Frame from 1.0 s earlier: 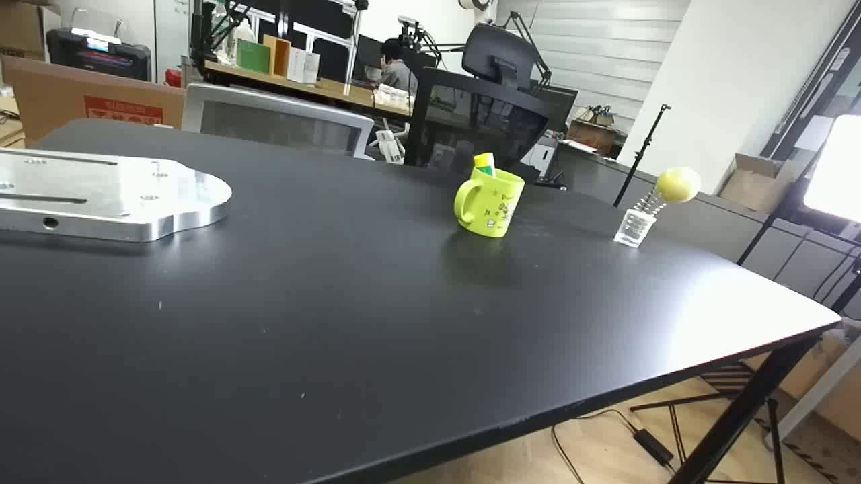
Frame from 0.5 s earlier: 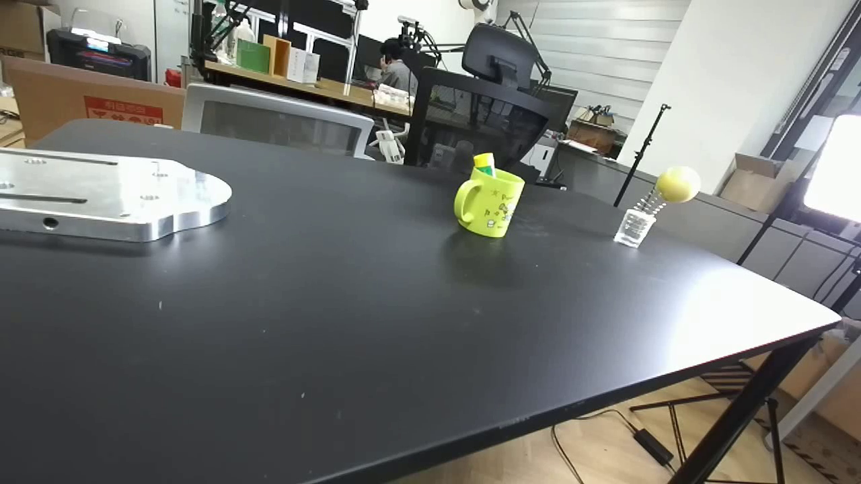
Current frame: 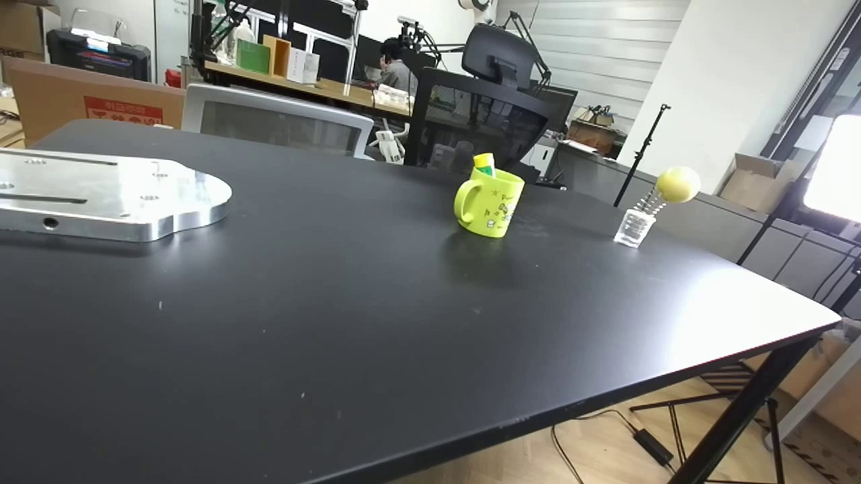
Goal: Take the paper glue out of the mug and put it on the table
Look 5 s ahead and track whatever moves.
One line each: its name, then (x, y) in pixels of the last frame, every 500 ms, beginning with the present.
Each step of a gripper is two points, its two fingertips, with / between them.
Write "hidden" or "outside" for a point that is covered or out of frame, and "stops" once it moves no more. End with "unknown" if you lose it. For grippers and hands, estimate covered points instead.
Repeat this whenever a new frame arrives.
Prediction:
green and yellow glue stick: (490, 191) (490, 191) (490, 191) (490, 191) (490, 191) (490, 191) (490, 191) (490, 191) (490, 191) (491, 183) (496, 141)
gripper: outside outside (584, 26)/(609, 22) (574, 27)/(597, 24) (552, 82)/(569, 85) (518, 121)/(528, 128) (502, 131)/(505, 138) (501, 149)/(498, 157) (491, 165)/(487, 173) (489, 163)/(487, 166) (497, 116)/(495, 117)

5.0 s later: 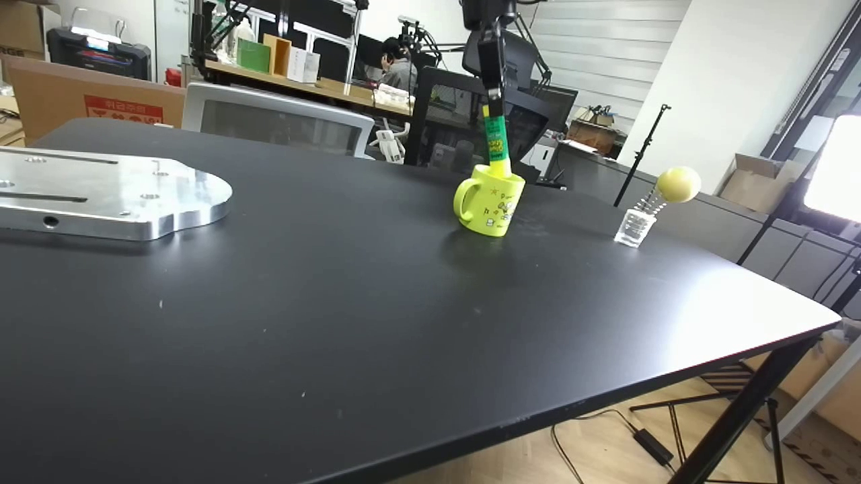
green and yellow glue stick: (496, 141) (518, 59) (546, 52) (589, 90) (642, 144) (698, 206) (740, 255) (718, 248) (687, 244) (674, 245) (674, 245)
gripper: (497, 116)/(495, 117) (521, 22)/(519, 19) (553, 25)/(547, 20) (600, 62)/(593, 58) (650, 116)/(641, 115) (709, 189)/(697, 188) (756, 231)/(743, 230) (732, 226)/(720, 223) (702, 225)/(689, 222) (694, 228)/(679, 225) (713, 222)/(681, 216)

